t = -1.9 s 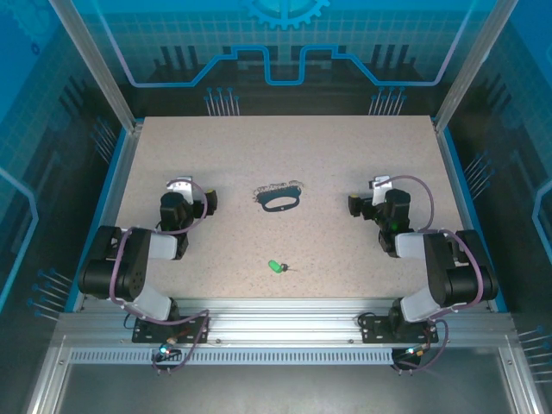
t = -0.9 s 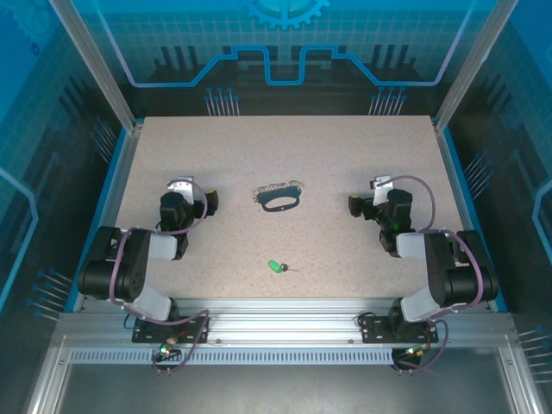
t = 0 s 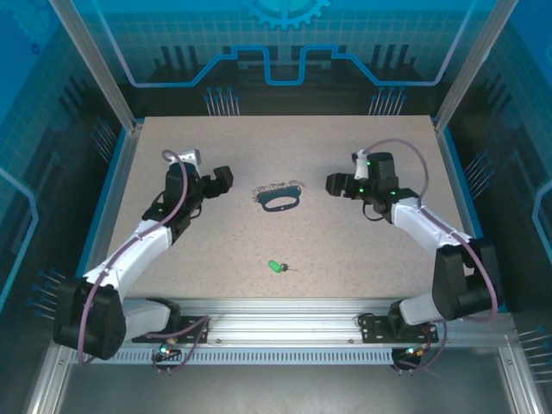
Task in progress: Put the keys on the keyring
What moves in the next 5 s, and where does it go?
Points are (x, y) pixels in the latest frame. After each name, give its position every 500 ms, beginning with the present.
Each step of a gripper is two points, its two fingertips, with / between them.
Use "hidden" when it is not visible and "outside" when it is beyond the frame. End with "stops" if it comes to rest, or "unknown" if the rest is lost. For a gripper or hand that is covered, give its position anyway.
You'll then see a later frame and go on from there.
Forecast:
robot's left gripper: (196, 178)/(224, 171) (223, 198)/(248, 190) (229, 196)/(254, 188) stops
robot's right gripper: (330, 182)/(351, 183) (299, 191)/(313, 191) (294, 188)/(307, 189) (293, 199)/(301, 200) (299, 189)/(309, 191) (297, 186)/(307, 187) (294, 192)/(303, 193) (295, 193)/(302, 194) (293, 189)/(303, 186) (292, 195)/(300, 191) (296, 196)/(302, 192)

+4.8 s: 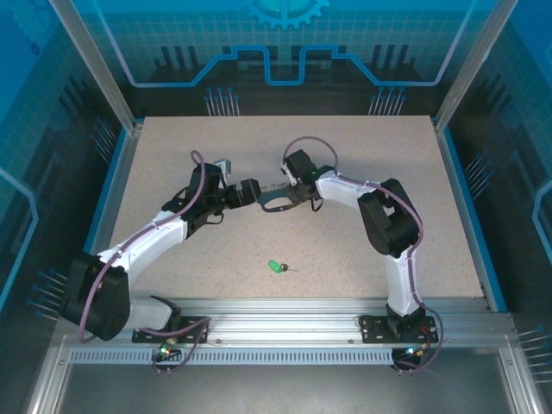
metal key holder with rings: (278, 198) (279, 197) (279, 197) (274, 203) (273, 207) (274, 211) (275, 214) (275, 214) (275, 214) (275, 214) (280, 206)
robot's right gripper: (294, 195)/(301, 192) (298, 194)/(302, 191) (300, 191)/(300, 191) (292, 196)/(292, 196) (289, 206)/(289, 206) (292, 206)/(292, 206) (299, 221)/(299, 221) stops

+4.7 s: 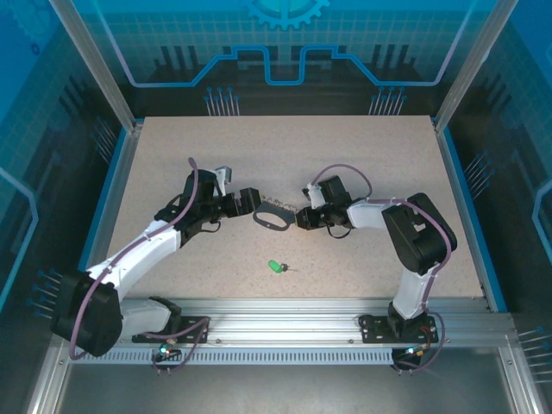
metal key holder with rings: (275, 214) (283, 201) (291, 187) (293, 184) (279, 187) (271, 185) (280, 182) (272, 182) (278, 183) (281, 183) (289, 187)
robot's left gripper: (234, 203)/(258, 198) (233, 203)/(257, 198) (235, 182)/(260, 179) (253, 166)/(272, 168) (260, 157)/(269, 159) (268, 155)/(273, 158) (272, 158)/(275, 160) (278, 158)/(279, 159) (280, 158)/(281, 158) (282, 162)/(282, 162) (284, 166)/(284, 166)
robot's right gripper: (297, 222)/(300, 221) (299, 219)/(299, 219) (293, 174)/(293, 174) (290, 158)/(290, 158) (284, 165)/(284, 164) (282, 164)/(283, 164) (282, 159)/(282, 159) (282, 157)/(282, 157) (283, 156)/(284, 155) (307, 157)/(313, 153) (294, 164)/(300, 159)

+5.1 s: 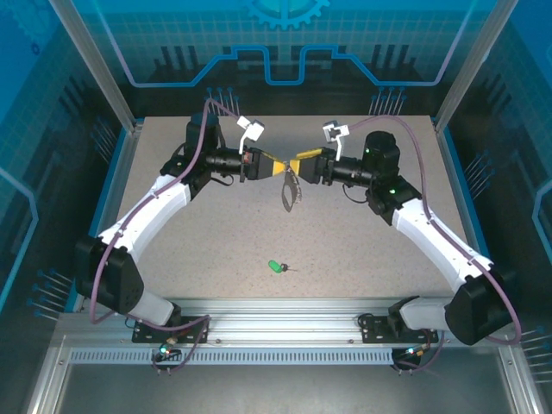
metal key holder with rings: (291, 188) (289, 189) (280, 188) (281, 177) (291, 172) (287, 174) (284, 171) (285, 173) (289, 172) (290, 175) (290, 176)
robot's left gripper: (284, 167)/(284, 168) (284, 167)/(284, 167) (282, 161)/(285, 166) (272, 157)/(278, 161) (278, 145)/(279, 147) (279, 145)/(279, 147) (284, 150)/(284, 151) stops
robot's right gripper: (292, 163)/(297, 158) (288, 164)/(291, 162) (290, 163)/(290, 163) (292, 154)/(292, 154) (292, 150)/(292, 150) stops

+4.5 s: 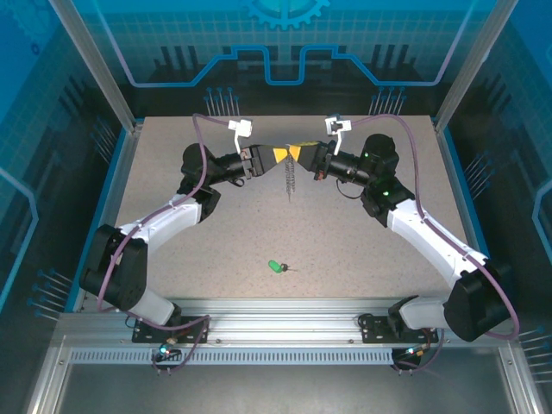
metal key holder with rings: (290, 175) (290, 176) (291, 178) (285, 178) (287, 189) (275, 194) (270, 190) stops
key with green tag: (280, 267) (280, 267) (280, 267) (280, 267) (280, 267) (280, 267) hidden hidden (284, 258) (294, 250) (298, 247)
robot's left gripper: (286, 152)/(286, 153) (286, 151)/(286, 151) (288, 152)/(288, 152) (286, 159)/(286, 159) (282, 168)/(282, 168) (270, 172)/(270, 173) stops
robot's right gripper: (292, 149)/(292, 148) (292, 149)/(292, 149) (292, 153)/(301, 149) (324, 171)/(347, 176) (302, 239)/(331, 236) (294, 257)/(324, 246) (280, 271)/(307, 257) (279, 276)/(303, 259) (291, 254)/(318, 245) (309, 245)/(337, 240) (303, 250)/(316, 248)

